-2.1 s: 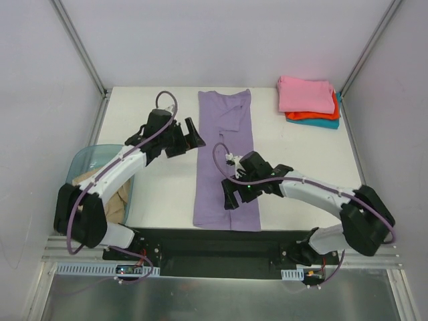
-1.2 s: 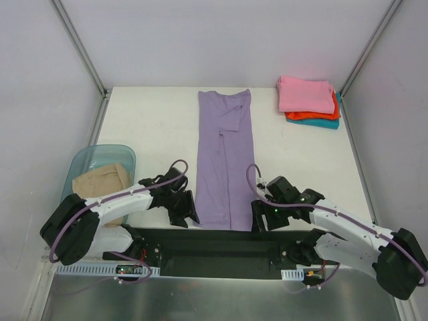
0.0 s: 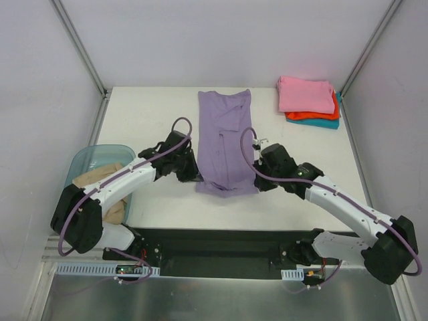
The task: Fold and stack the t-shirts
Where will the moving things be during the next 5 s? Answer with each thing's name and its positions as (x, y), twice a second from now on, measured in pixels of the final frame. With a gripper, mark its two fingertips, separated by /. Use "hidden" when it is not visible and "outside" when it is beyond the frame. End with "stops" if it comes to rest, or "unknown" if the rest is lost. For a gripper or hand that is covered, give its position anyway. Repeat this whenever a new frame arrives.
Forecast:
purple t-shirt: (226, 144) (226, 137) (225, 134) (225, 134) (225, 134) (226, 137) (227, 146) (229, 179) (229, 176) (231, 166) (231, 162)
robot's left gripper: (202, 179)/(203, 179) (201, 145)/(202, 145) (200, 132)/(201, 132) (185, 137)/(204, 129) (187, 173)/(201, 165) (198, 168)/(201, 166) (200, 177)/(200, 177) (196, 192)/(197, 192) (200, 162)/(201, 161) (203, 141)/(203, 141) (199, 136)/(215, 127)
robot's right gripper: (256, 184)/(256, 184) (257, 144)/(257, 144) (251, 133)/(252, 133) (242, 138)/(261, 134) (247, 167)/(267, 168) (249, 169)/(257, 171) (253, 182)/(253, 182) (260, 205)/(260, 205) (263, 169)/(263, 169) (263, 145)/(263, 145) (257, 131)/(272, 139)

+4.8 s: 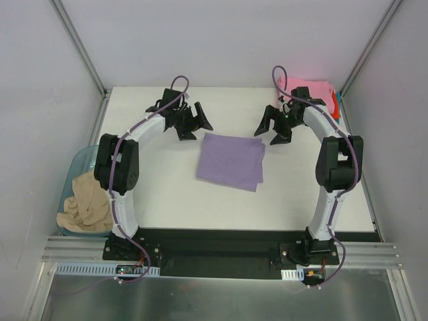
purple t-shirt: (231, 162) (231, 162) (230, 163) (229, 164) (228, 165) (227, 163) (239, 144) (264, 115) (278, 104) (286, 87) (300, 79)
robot's left gripper: (198, 137)/(213, 129) (204, 141)/(220, 132) (210, 166)/(227, 158) (206, 173)/(224, 165) (182, 157)/(201, 148) (165, 163)/(185, 153) (155, 166)/(176, 155) (148, 168)/(169, 156) (149, 162)/(170, 151) (146, 160)/(168, 149) (146, 157)/(168, 146)
robot's right gripper: (256, 135)/(270, 143) (251, 141)/(267, 148) (253, 152)/(271, 156) (251, 160)/(268, 166) (243, 162)/(260, 167) (244, 162)/(247, 163) (255, 137)/(256, 137) (280, 103)/(281, 103) (293, 91)/(293, 91) (300, 71)/(300, 71) (314, 63)/(315, 63)

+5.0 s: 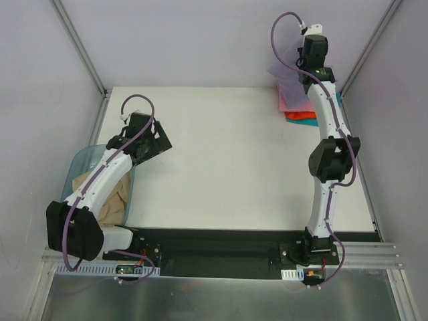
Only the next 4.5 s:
purple t-shirt: (301, 78) (308, 81) (312, 88) (315, 88) (316, 88) (316, 89) (309, 92) (302, 94) stops
folded pink t-shirt: (306, 96) (306, 96) (306, 96) (306, 96) (305, 96) (304, 97) (298, 99) (294, 101) stops
folded orange t-shirt: (312, 104) (312, 104) (312, 104) (312, 104) (311, 104) (310, 105) (304, 108) (300, 110) stops
folded teal t-shirt: (314, 110) (314, 110) (314, 110) (314, 110) (313, 110) (312, 111) (306, 114) (302, 116) stops
robot's right gripper: (315, 63)/(316, 63) (328, 74)/(329, 75) (332, 76)/(348, 82) (289, 89)/(304, 83) (291, 105)/(297, 102) (297, 98)/(297, 98) (290, 91)/(290, 91) (267, 111)/(274, 110) (265, 100)/(285, 97) (284, 131)/(305, 133)

